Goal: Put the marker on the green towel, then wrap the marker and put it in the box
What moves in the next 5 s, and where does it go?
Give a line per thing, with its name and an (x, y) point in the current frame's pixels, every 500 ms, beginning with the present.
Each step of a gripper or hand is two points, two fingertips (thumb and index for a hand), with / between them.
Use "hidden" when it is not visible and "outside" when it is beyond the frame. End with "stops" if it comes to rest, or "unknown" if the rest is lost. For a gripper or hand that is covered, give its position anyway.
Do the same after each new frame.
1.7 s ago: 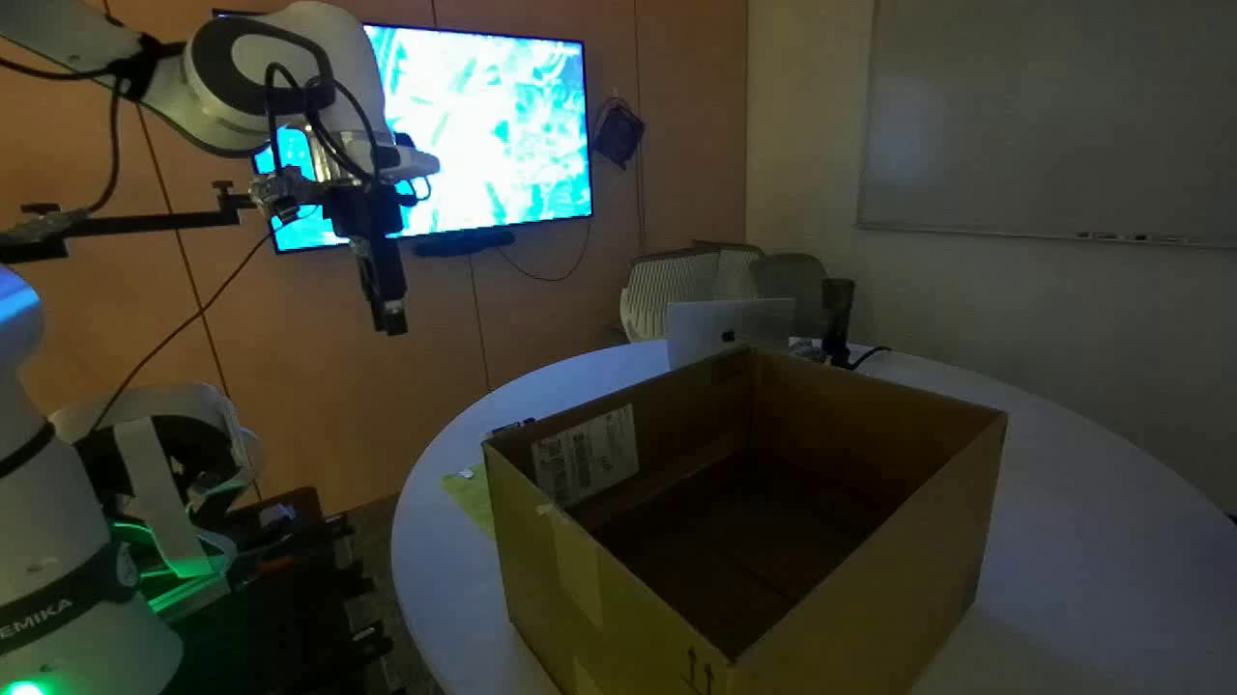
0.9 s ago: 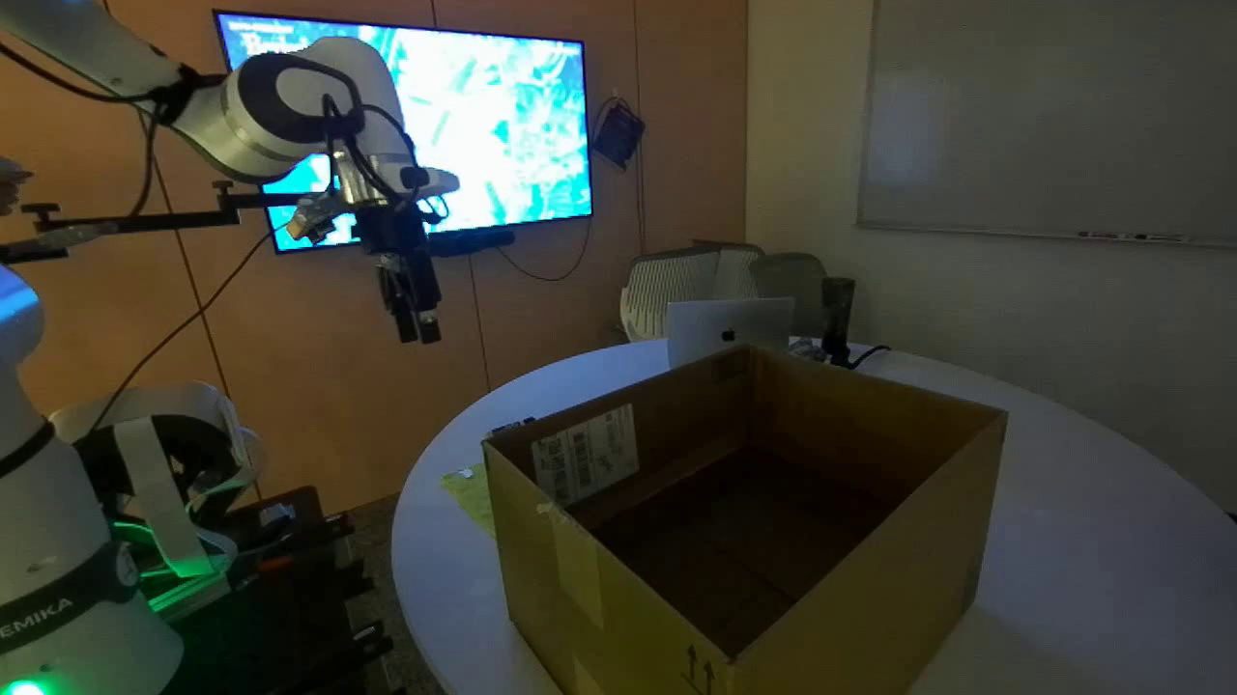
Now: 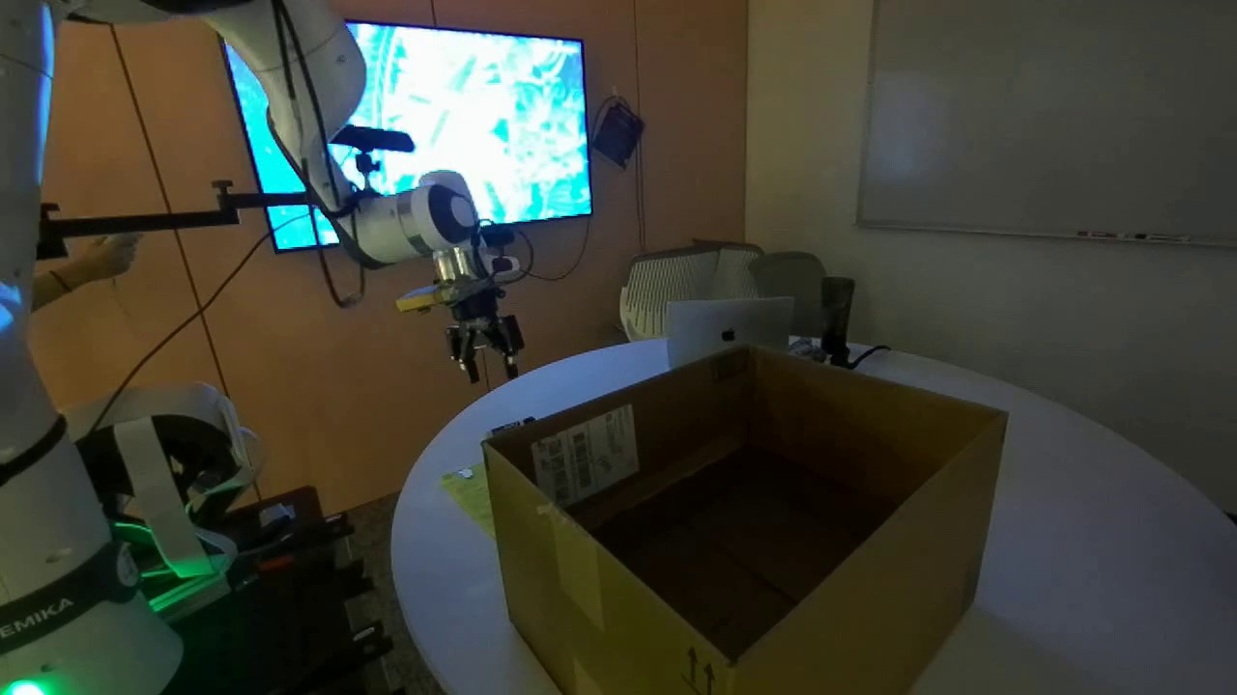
human hand (holding controller) on the left: (122, 237)/(141, 239) (136, 252)/(157, 253) (145, 271)/(167, 269) (147, 289)/(171, 286) (148, 298)/(171, 297) (146, 296)/(165, 298) (143, 288)/(161, 290) outside outside outside (89, 299)/(108, 303)
gripper: (513, 376)/(477, 381) (513, 388)/(480, 391) (505, 396)/(479, 391) (510, 417)/(488, 406) (517, 433)/(494, 423) (517, 434)/(497, 426) (511, 432)/(505, 430) (510, 433)/(505, 432) (525, 427)/(520, 425) (546, 451)/(541, 449) (563, 475)/(558, 473)

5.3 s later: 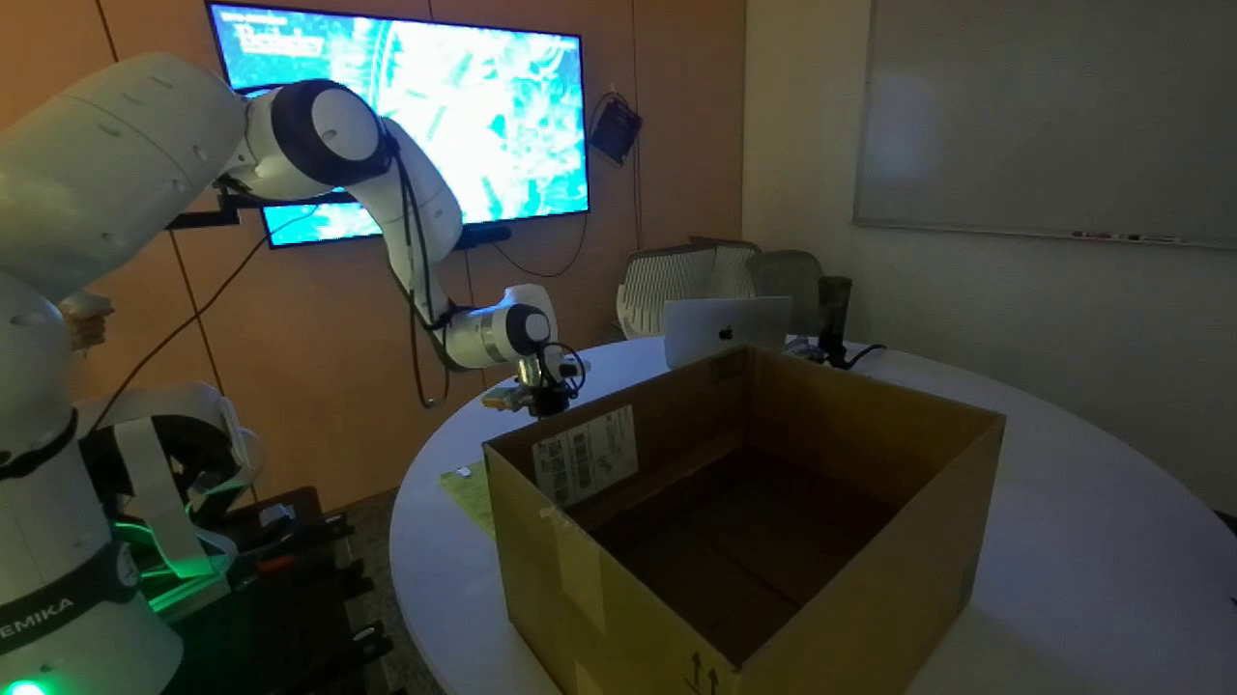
gripper: (566, 479)/(562, 477) (568, 483)/(558, 479) (558, 461)/(538, 455) (505, 454)/(483, 446) (467, 464)/(434, 457) (471, 476)/(432, 474) (492, 471)/(453, 471) (493, 479)/(457, 480) (486, 482)/(475, 482) (502, 473)/(502, 473) (529, 467)/(529, 467)

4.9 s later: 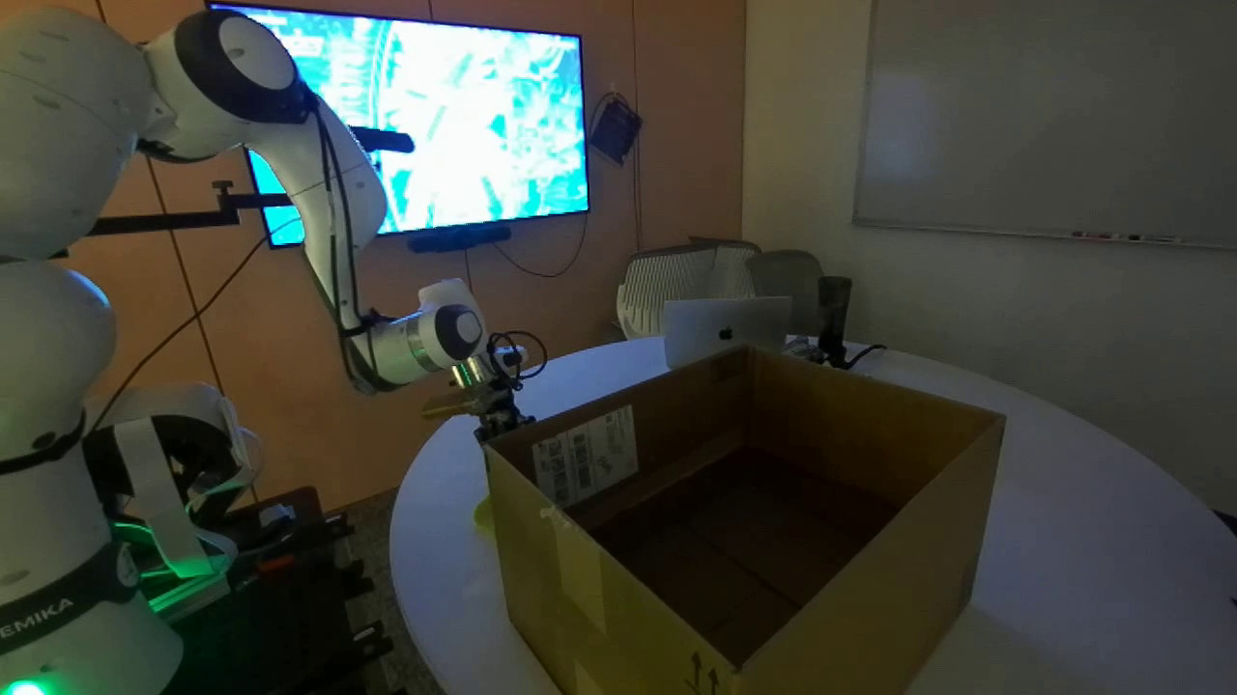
gripper: (523, 467)/(522, 467) (542, 481)/(542, 481) (536, 516)/(536, 516) (522, 529)/(514, 528) (519, 507)/(503, 501) (485, 496)/(486, 482) (471, 497)/(488, 473) (471, 525)/(503, 495) (463, 562)/(500, 530) (465, 565)/(498, 539) (482, 554)/(490, 547)

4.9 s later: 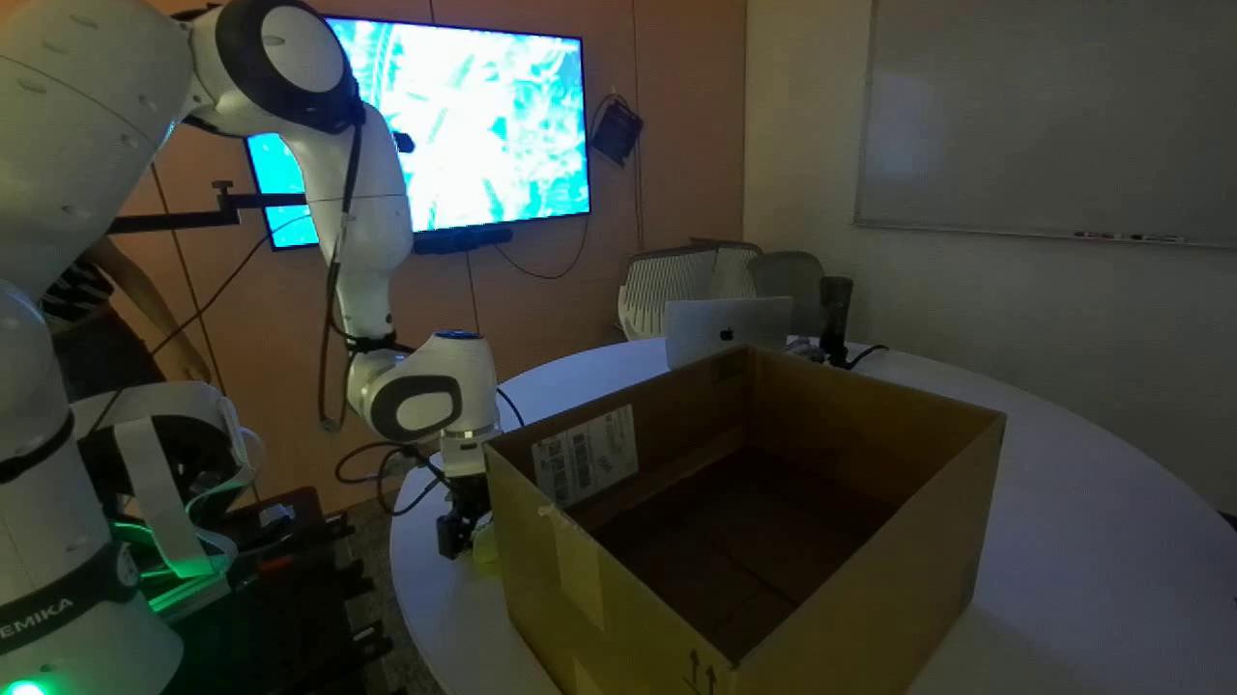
human hand on the right: (189, 380)/(205, 394) (197, 382)/(212, 394) (203, 381)/(217, 393) (210, 379)/(222, 392) stops
gripper: (476, 559)/(491, 547) (512, 524)/(512, 524) (558, 457)/(559, 456) (558, 460)/(558, 459) (561, 480)/(562, 479) (582, 455)/(583, 442) (609, 409)/(603, 391) (605, 424)/(597, 408) (605, 448)/(597, 433) (617, 485)/(611, 467) (619, 485)/(617, 475)

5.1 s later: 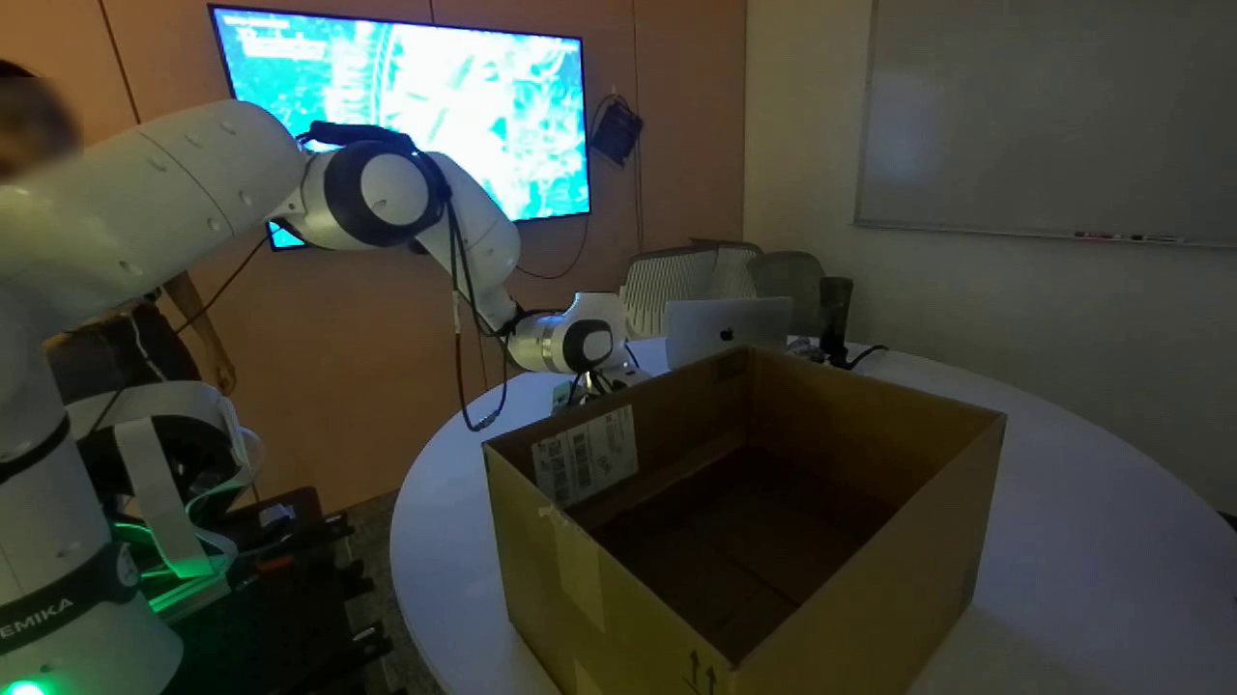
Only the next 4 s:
yellow-green towel: hidden (617, 419) (655, 374) (693, 338) (696, 372) (666, 465) (652, 512) (638, 559) (630, 587)
human hand on the right: (216, 382)/(228, 396) (207, 380)/(221, 396) (193, 384)/(208, 398) (182, 386)/(198, 400) (183, 387)/(198, 400) (179, 388)/(195, 402) stops
gripper: (620, 481)/(618, 474) (631, 435)/(631, 435) (652, 385)/(652, 385) (679, 345)/(680, 345) (656, 375)/(658, 374) (620, 474)/(623, 472) (594, 497)/(617, 485) (584, 425)/(619, 417) (568, 309)/(597, 309)

